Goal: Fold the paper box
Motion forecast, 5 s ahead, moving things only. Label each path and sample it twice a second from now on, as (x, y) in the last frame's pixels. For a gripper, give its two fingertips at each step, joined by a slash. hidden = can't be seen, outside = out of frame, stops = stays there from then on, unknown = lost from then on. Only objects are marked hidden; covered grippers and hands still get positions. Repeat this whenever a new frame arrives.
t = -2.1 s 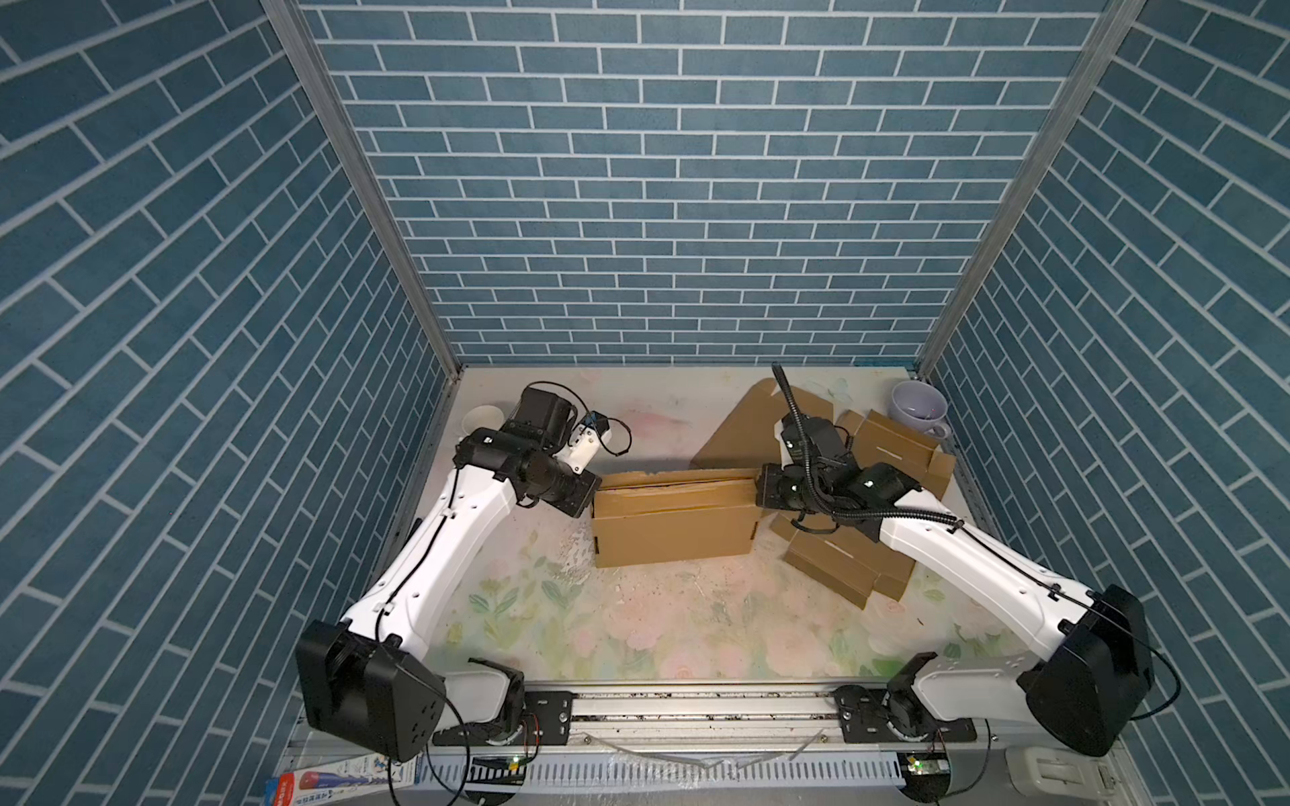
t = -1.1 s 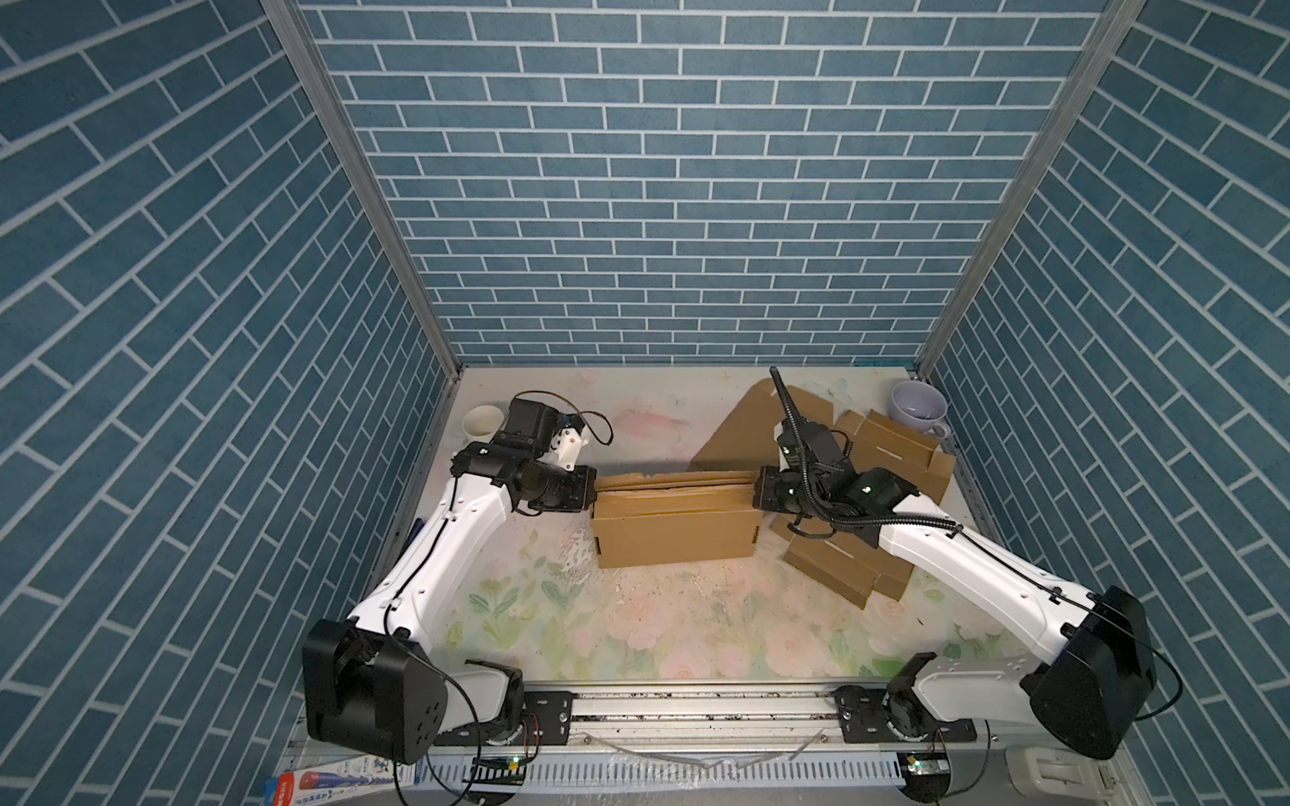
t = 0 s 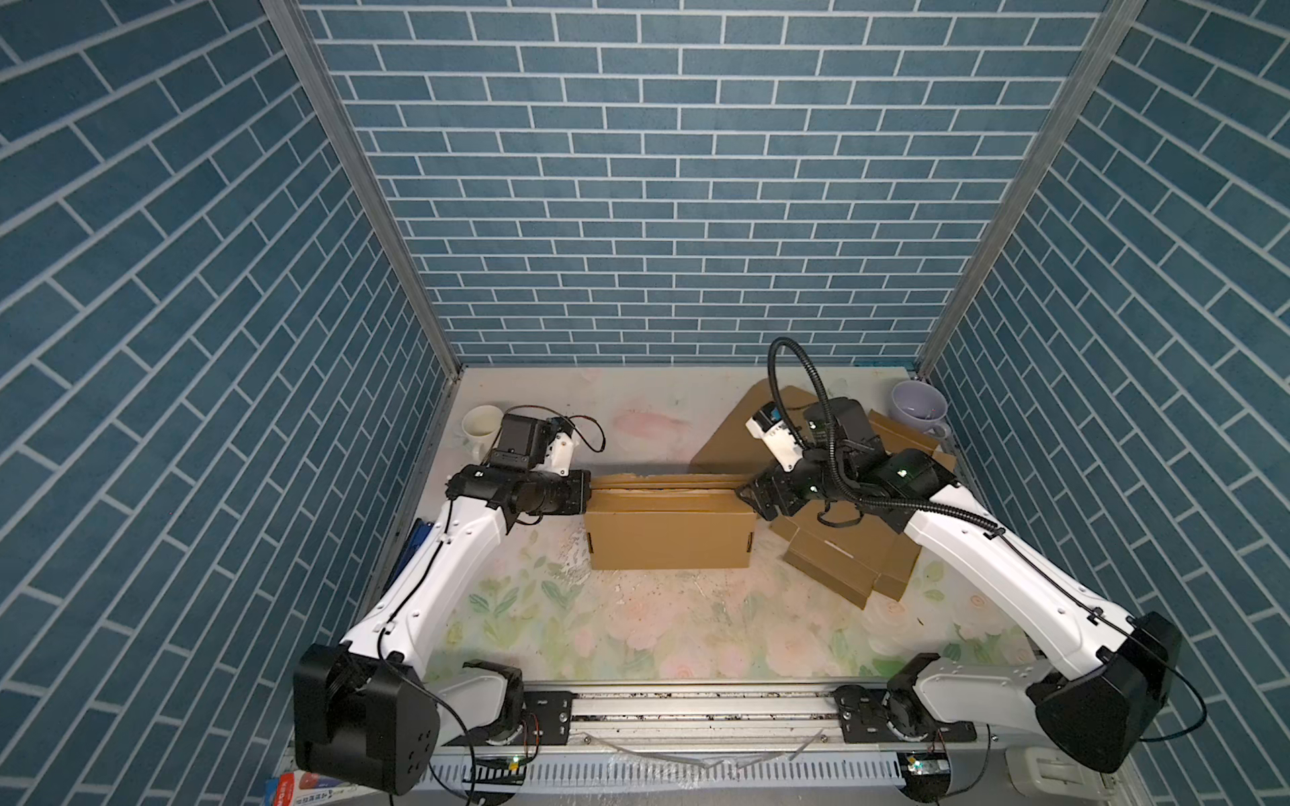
folded brown cardboard box: (671, 522) (671, 522) (670, 524) (669, 526) (667, 526) (669, 526) (671, 524) (671, 524) (662, 501) (651, 471) (648, 524)
robot's left gripper: (589, 495)/(590, 495) (590, 495)/(590, 495) (591, 495)/(592, 495) (584, 501)/(605, 502) (568, 478)/(593, 474) (582, 509)/(603, 503) (584, 504)/(604, 499) (585, 505)/(603, 500) (587, 502)/(603, 497) (568, 461)/(585, 453) (549, 510)/(578, 501)
robot's right gripper: (737, 492)/(770, 466) (698, 527)/(705, 478) (690, 517)/(692, 487) (687, 512)/(691, 485) (687, 512)/(691, 487) (686, 518)/(693, 487) (754, 448)/(780, 439) (749, 488)/(760, 491) (737, 485)/(750, 492) (724, 451)/(728, 453) (723, 497)/(746, 503)

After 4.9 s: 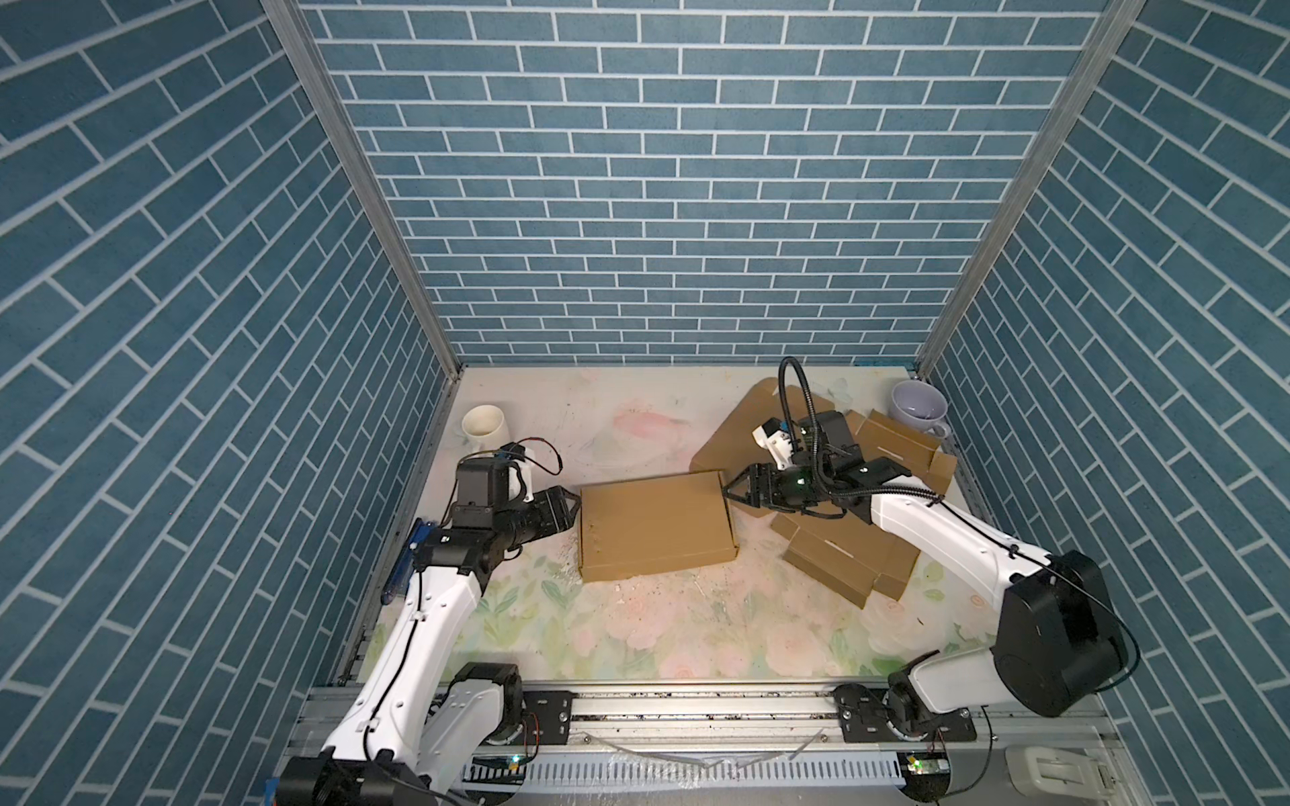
folded brown cardboard box: (655, 524) (622, 527) (593, 532) (570, 524) (563, 498) (548, 490) (545, 481) stops
brown cardboard box blank with flaps: (826, 488) (826, 488) (826, 488) (826, 488) (811, 490) (764, 498) (764, 499) (764, 500) (756, 499) stops
robot's left gripper: (552, 510)/(580, 501) (522, 484)/(574, 478) (562, 490)/(602, 490) (653, 553)/(686, 566) (616, 496)/(652, 501) (589, 478)/(628, 476) (563, 428)/(591, 423) (672, 479)/(695, 483) (663, 499)/(682, 502) stops
robot's right gripper: (724, 492)/(746, 496) (693, 535)/(716, 540) (631, 468)/(651, 472) (756, 432)/(782, 441) (737, 478)/(760, 480) (701, 533)/(725, 519) (861, 453)/(892, 467) (855, 489)/(885, 510) (845, 499)/(861, 509) (840, 503)/(846, 506) (840, 511)/(845, 512)

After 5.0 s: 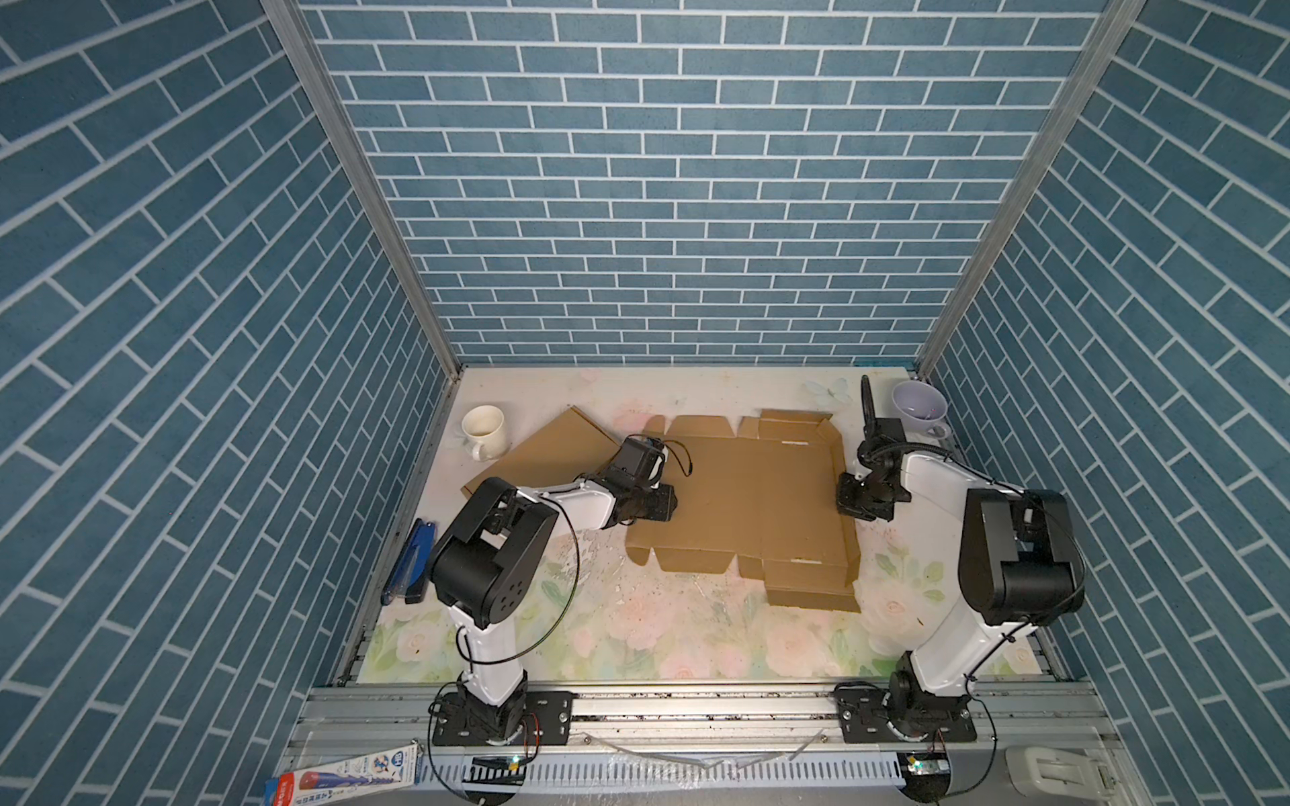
folded brown cardboard box: (542, 472) (532, 478) (518, 492) stops
brown cardboard box blank with flaps: (748, 504) (756, 506) (766, 548) (764, 554) (768, 526) (759, 531) (755, 537) (754, 541) (755, 546) stops
robot's left gripper: (660, 503)/(676, 505) (655, 514)/(688, 524) (635, 445)/(670, 452) (635, 463)/(669, 462) (610, 451)/(645, 448) (621, 441)/(656, 435) (656, 449)/(682, 447) (610, 435)/(640, 433) (622, 448)/(651, 447) (633, 473)/(664, 478) (631, 500)/(662, 506)
robot's right gripper: (840, 511)/(845, 512) (837, 480)/(837, 479) (805, 447)/(805, 447) (789, 452)/(789, 451) (783, 433)/(783, 432) (774, 441)/(774, 441) (772, 446)/(772, 446) (768, 454)/(768, 454) stops

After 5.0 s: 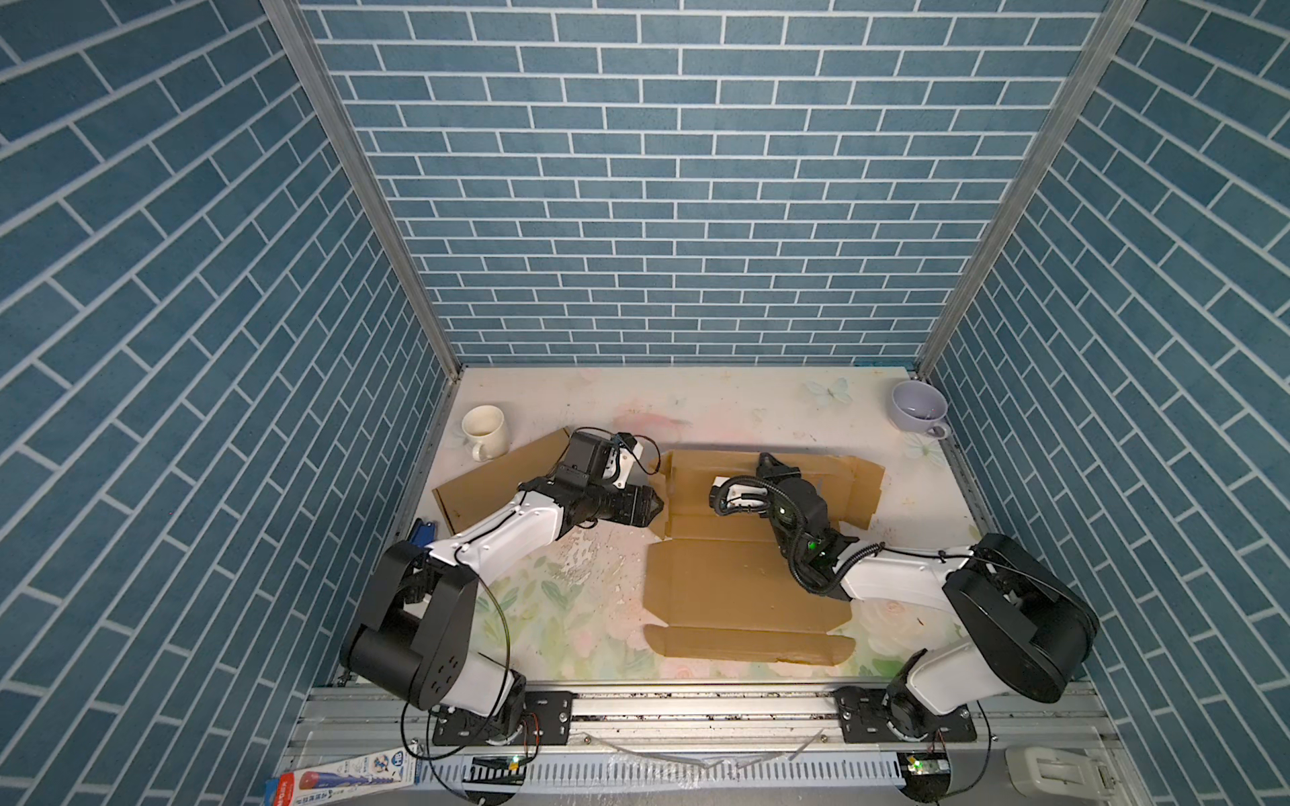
brown cardboard box blank with flaps: (756, 554) (754, 554) (752, 552) (743, 549) (725, 541) (718, 535) stops
robot's left gripper: (631, 500)/(662, 506) (637, 489)/(665, 499) (655, 479)/(680, 491) (649, 474)/(672, 482) (644, 470)/(645, 470) (631, 473)/(632, 473) (631, 473)/(633, 473) (632, 472)/(634, 473) stops
robot's right gripper: (764, 456)/(764, 456) (761, 455)/(761, 455) (760, 455)/(760, 454) (753, 456)/(753, 455) (746, 470)/(752, 448) (828, 426)/(854, 418) (806, 454)/(827, 458) (772, 458)/(792, 464) (803, 444)/(816, 451) (819, 433)/(828, 439) (807, 477)/(814, 482)

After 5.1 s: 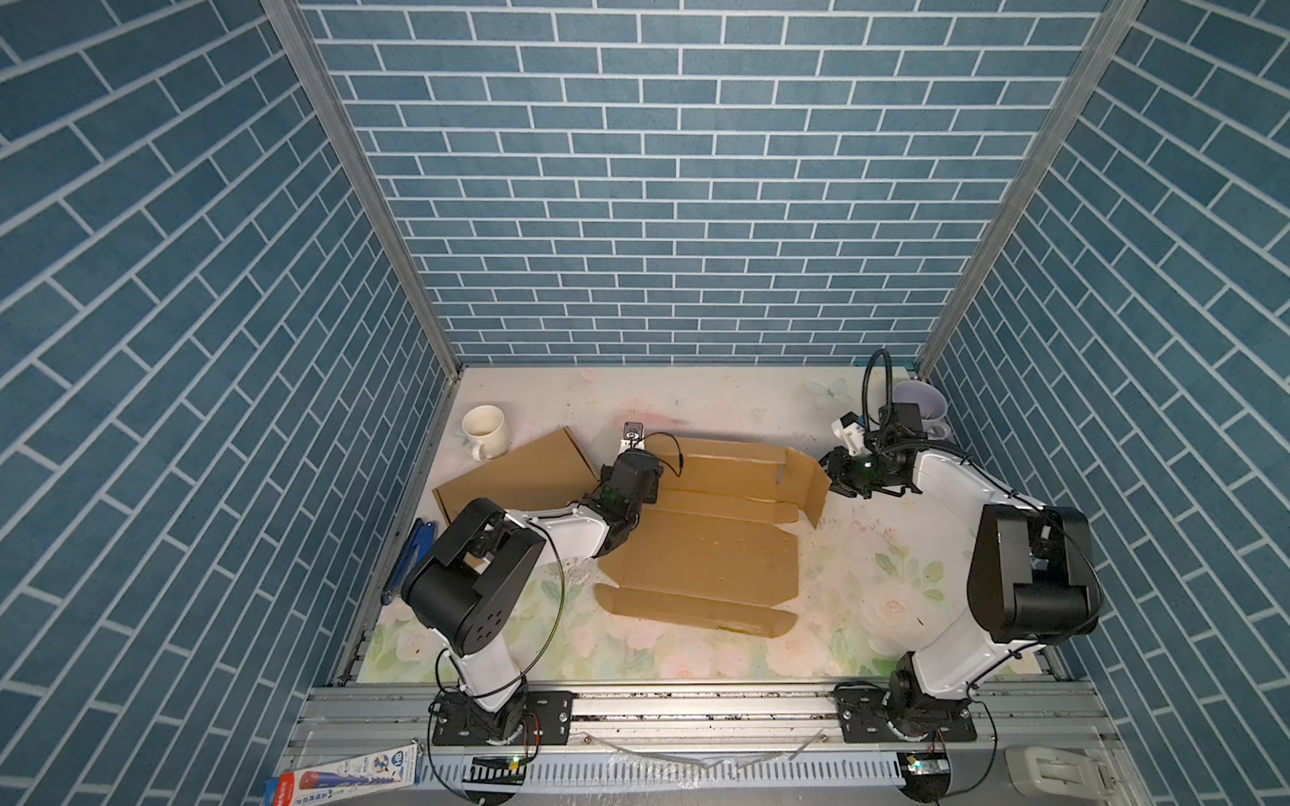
brown cardboard box blank with flaps: (709, 534) (712, 526) (715, 518) (718, 512) (720, 516) (738, 548) (754, 566) (756, 583) (741, 567) (742, 534) (747, 499)
robot's left gripper: (633, 462)/(635, 462) (633, 462)/(635, 462) (636, 458)/(638, 459) (637, 454)/(639, 454) (629, 460)/(631, 459) (632, 500)/(637, 499) (613, 537)/(648, 535) (641, 501)/(676, 510) (658, 515)/(674, 519) (671, 511)/(672, 512) (663, 489)/(664, 489)
robot's right gripper: (803, 477)/(810, 481) (787, 491)/(804, 492) (769, 463)/(784, 458) (775, 443)/(776, 443) (776, 439)/(777, 439) (784, 453)/(785, 453) (778, 479)/(779, 478) (756, 495)/(757, 493) (744, 491)/(758, 479) (784, 405)/(808, 401) (831, 403)/(873, 404)

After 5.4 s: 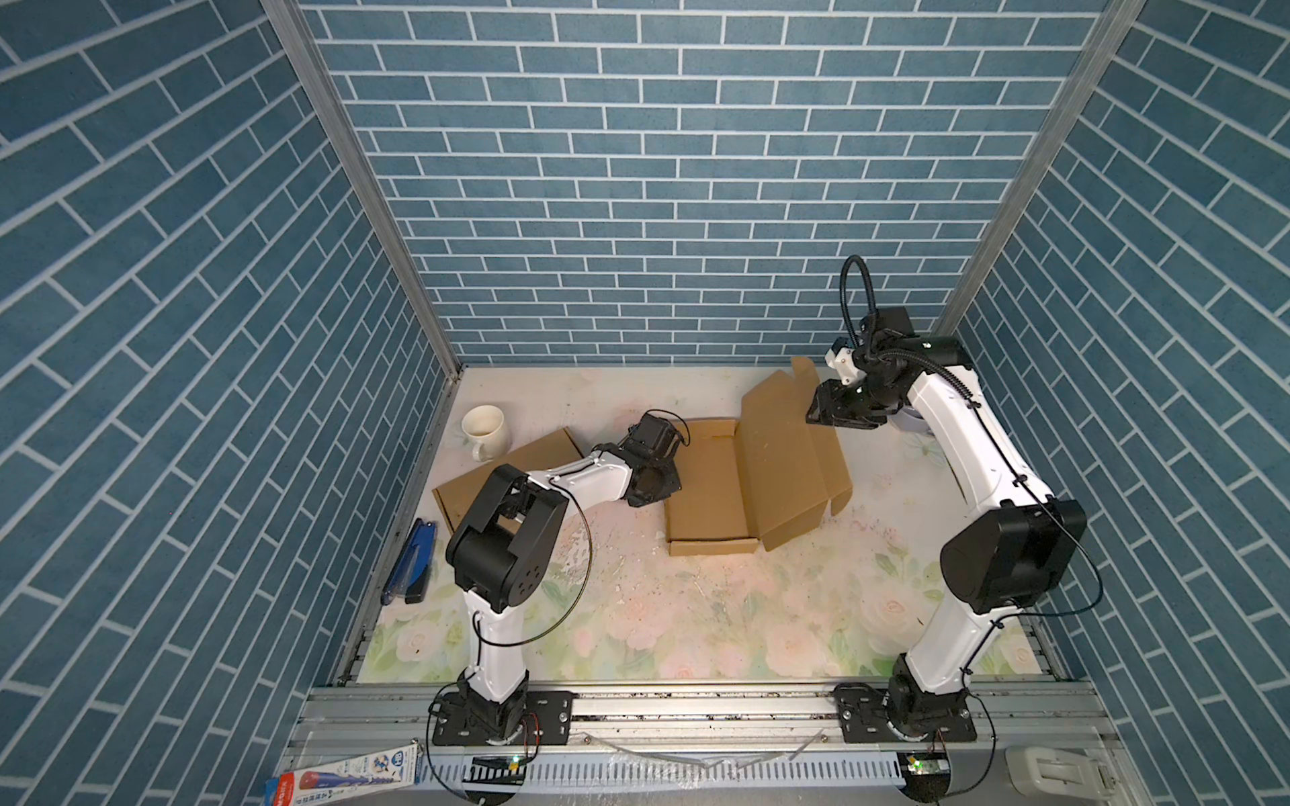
robot's left gripper: (664, 488)/(664, 488) (645, 492)/(666, 486) (603, 430)/(639, 433) (624, 434)/(654, 447) (632, 440)/(660, 460) (659, 399)/(682, 418) (675, 398)/(693, 415) (684, 407)/(693, 416) stops
robot's right gripper: (809, 419)/(834, 422) (810, 426)/(811, 426) (782, 412)/(783, 412) (772, 422)/(776, 406) (781, 405)/(796, 377) (869, 405)/(899, 395) (853, 444)/(876, 442) (846, 447)/(860, 444) (846, 445)/(846, 445) (840, 414)/(841, 414) (833, 427)/(833, 427)

